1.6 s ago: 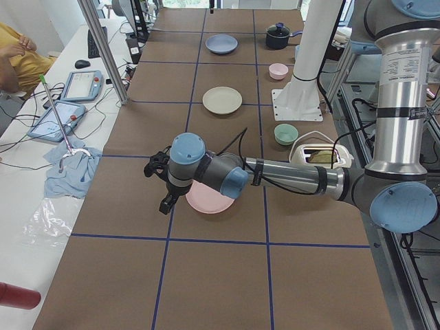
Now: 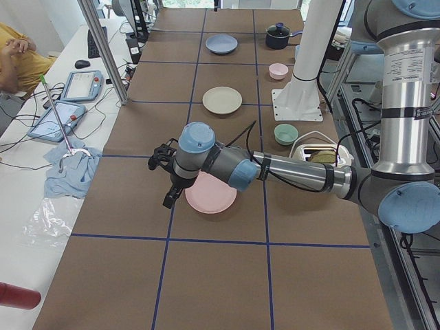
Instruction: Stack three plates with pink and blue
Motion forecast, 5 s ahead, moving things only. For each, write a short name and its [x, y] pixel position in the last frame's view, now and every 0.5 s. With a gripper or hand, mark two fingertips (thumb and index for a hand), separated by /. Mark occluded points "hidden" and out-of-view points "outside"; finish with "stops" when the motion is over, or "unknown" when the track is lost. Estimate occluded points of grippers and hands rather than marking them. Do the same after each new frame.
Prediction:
pink plate: [211, 191] [211, 191] [211, 191] [211, 191] [211, 191] [211, 191] [211, 191] [211, 191] [210, 188] [209, 185] [209, 172]
robot's left gripper: [169, 205]/[183, 185] [170, 205]/[184, 185] [171, 206]/[185, 186] [181, 210]/[191, 190] [197, 209]/[206, 191] [205, 214]/[213, 196] [203, 218]/[210, 200] [201, 218]/[207, 201] [203, 217]/[207, 206] [208, 209]/[209, 207] [200, 194]/[200, 192]

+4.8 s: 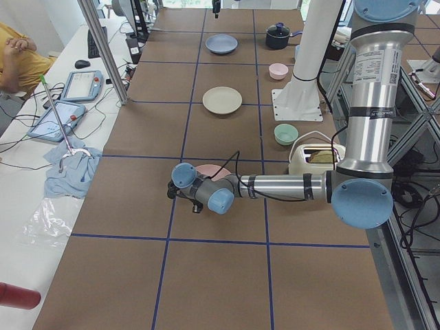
pink plate: [209, 184] [210, 153] [210, 122] [214, 103] [220, 97] [224, 94] [224, 94] [224, 94] [223, 96] stops
robot's left gripper: [202, 200]/[203, 199] [198, 178]/[198, 177] [200, 143]/[200, 142] [211, 115]/[211, 114] [221, 108]/[221, 107] [223, 108]/[224, 107] [224, 107]/[224, 107] [223, 107]/[223, 106] [221, 108]/[221, 107] [221, 110]/[222, 102] [217, 108]/[219, 96]

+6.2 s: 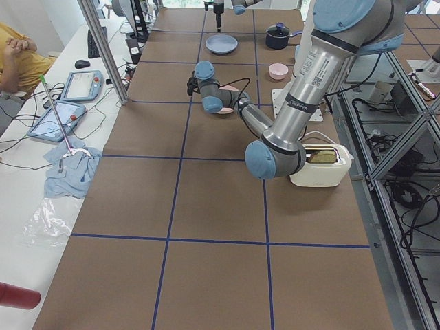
blue plate: [221, 43] [221, 43] [221, 43] [221, 43] [220, 45] [219, 51] [218, 62] [217, 73] [218, 83] [223, 89] [224, 94]
robot's left gripper: [212, 107]/[214, 95] [212, 108]/[214, 95] [212, 107]/[214, 95] [212, 106]/[214, 94] [212, 106]/[214, 94] [212, 107]/[214, 95] [210, 111]/[212, 98] [205, 117]/[207, 105] [200, 122]/[203, 110] stops
robot's right gripper: [219, 33]/[218, 29] [221, 37]/[220, 33] [222, 38]/[221, 34] [223, 39]/[222, 37] [221, 38]/[221, 38] [216, 34]/[216, 34] [209, 40]/[209, 40] [211, 60]/[211, 60] [222, 76]/[222, 75] [226, 82]/[226, 81] [226, 83]/[227, 82]

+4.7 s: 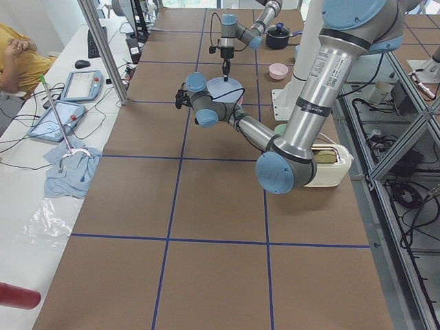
hand on the left: [15, 43]/[21, 46] [15, 43]/[21, 46] [15, 43]/[21, 46] [15, 43]/[21, 46] [15, 43]/[21, 46] [15, 43]/[21, 46] [15, 43]/[21, 46] [13, 42]/[19, 45] [11, 40]/[16, 43] [4, 40]/[8, 43] outside
hand on the right: [14, 39]/[8, 43] [14, 39]/[8, 43] [14, 39]/[8, 43] [14, 39]/[8, 43] [14, 39]/[8, 43] [14, 39]/[8, 43] [14, 39]/[8, 43] [15, 40]/[10, 45] [17, 41]/[13, 47] [18, 43]/[15, 50] [19, 44]/[15, 51]
robot's left gripper: [200, 122]/[203, 110] [200, 123]/[202, 111] [197, 130]/[201, 117] [186, 150]/[192, 137] [163, 183]/[174, 170] [156, 207]/[168, 191] [158, 210]/[170, 194] [158, 199]/[170, 182] [163, 204]/[176, 184] stops
robot's right gripper: [226, 82]/[226, 82] [226, 83]/[227, 82] [218, 73]/[221, 71] [210, 50]/[212, 46] [209, 23]/[208, 18] [212, 11]/[210, 5] [213, 11]/[211, 5] stops

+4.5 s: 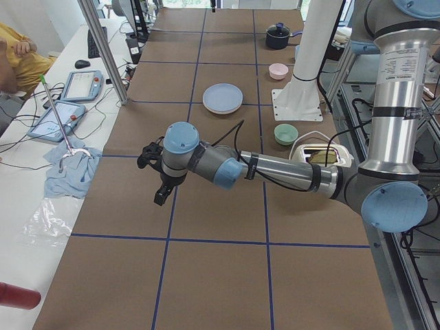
robot's left gripper: [162, 201]/[176, 182] [164, 202]/[178, 182] [167, 207]/[179, 186] [168, 206]/[180, 185] [168, 204]/[181, 183] [169, 199]/[181, 179] [176, 197]/[188, 177] [185, 188]/[197, 168] [185, 188]/[198, 169] [184, 194]/[196, 174] [187, 200]/[198, 179]

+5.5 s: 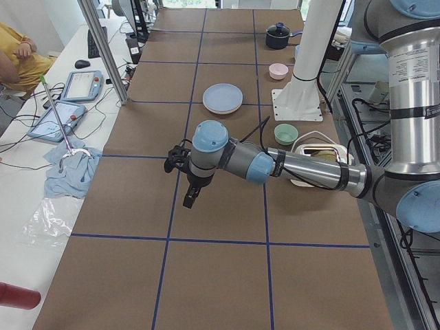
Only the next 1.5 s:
robot's left gripper: [189, 205]/[200, 184] [191, 214]/[201, 192] stops

